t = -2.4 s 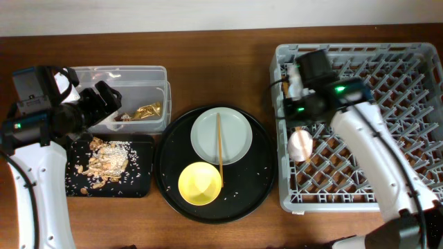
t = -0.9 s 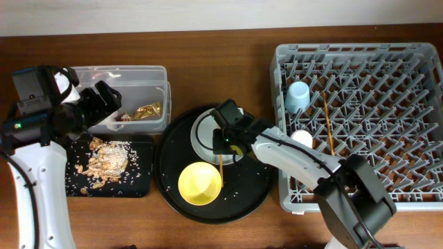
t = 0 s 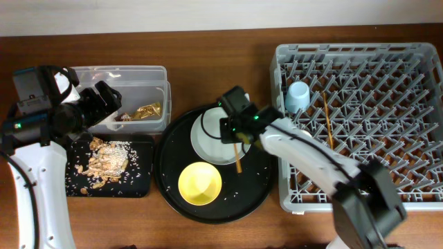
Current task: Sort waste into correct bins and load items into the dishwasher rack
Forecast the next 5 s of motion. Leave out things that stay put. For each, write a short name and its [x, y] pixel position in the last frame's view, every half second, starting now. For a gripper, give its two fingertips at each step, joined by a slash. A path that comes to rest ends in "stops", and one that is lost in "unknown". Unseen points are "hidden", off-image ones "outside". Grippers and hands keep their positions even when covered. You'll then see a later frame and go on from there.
wooden chopstick: [233, 135] [341, 115] [323, 127] stops
yellow bowl: [200, 183] [200, 183] [200, 183] [200, 183] [200, 183] [202, 182] [199, 163] [283, 102] [331, 62] [326, 62] [342, 62]
robot's right gripper: [232, 131]/[232, 131] [339, 110]/[339, 110] [299, 109]/[311, 110] [177, 196]/[187, 185] [172, 203]/[182, 193] [186, 200]/[191, 195] [189, 195]/[189, 195] [267, 107]/[267, 107] [338, 55]/[338, 55] [326, 66]/[326, 66] [330, 71]/[330, 71]

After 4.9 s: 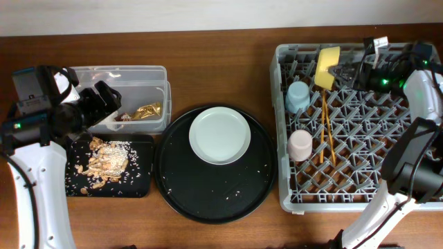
yellow bowl: [327, 67] [381, 53] [376, 68] [372, 71] [315, 65] [340, 83] [344, 89] [343, 91] hidden [344, 102] [343, 102]
robot's right gripper: [329, 69]/[329, 69] [351, 91]/[351, 91] [359, 55]/[374, 56] [347, 68]/[356, 67] [310, 59]/[310, 59] [343, 88]/[343, 89] [374, 85]/[385, 89] [346, 84]/[363, 86] [274, 124]/[286, 121] [281, 129]/[285, 128] [282, 130]/[286, 129]

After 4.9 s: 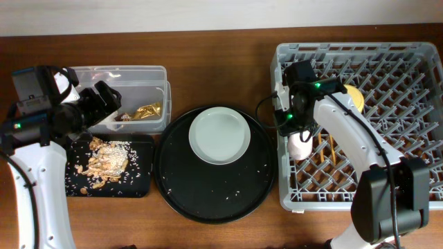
pale grey plate: [219, 136] [219, 136] [219, 136] [219, 136] [218, 137] [217, 138] [226, 133] [267, 105] [309, 77] [332, 63] [327, 68]
robot's right gripper: [282, 130]/[286, 129] [282, 130]/[288, 128] [235, 117]/[255, 110] [199, 152]/[204, 148] [197, 152]/[204, 146] [234, 126]/[242, 123] [241, 133]/[245, 131] [303, 83]/[303, 83] [369, 45]/[370, 45] [358, 50]/[360, 50] [302, 45]/[342, 43]

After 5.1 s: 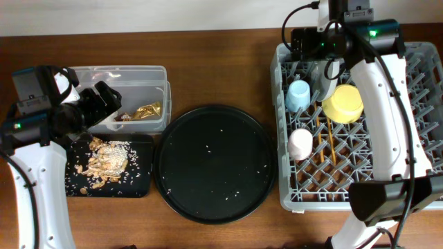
robot's left gripper: [91, 117]/[119, 95] [91, 117]/[119, 95] [91, 117]/[119, 95] [91, 117]/[119, 96] [91, 117]/[119, 95] [91, 117]/[119, 95] [112, 154]/[144, 138] [116, 152]/[147, 147] [114, 160]/[151, 159] stops
robot's right gripper: [292, 47]/[330, 45] [292, 42]/[332, 39] [432, 137]/outside [368, 156]/[421, 156] [310, 151]/[346, 150] stops

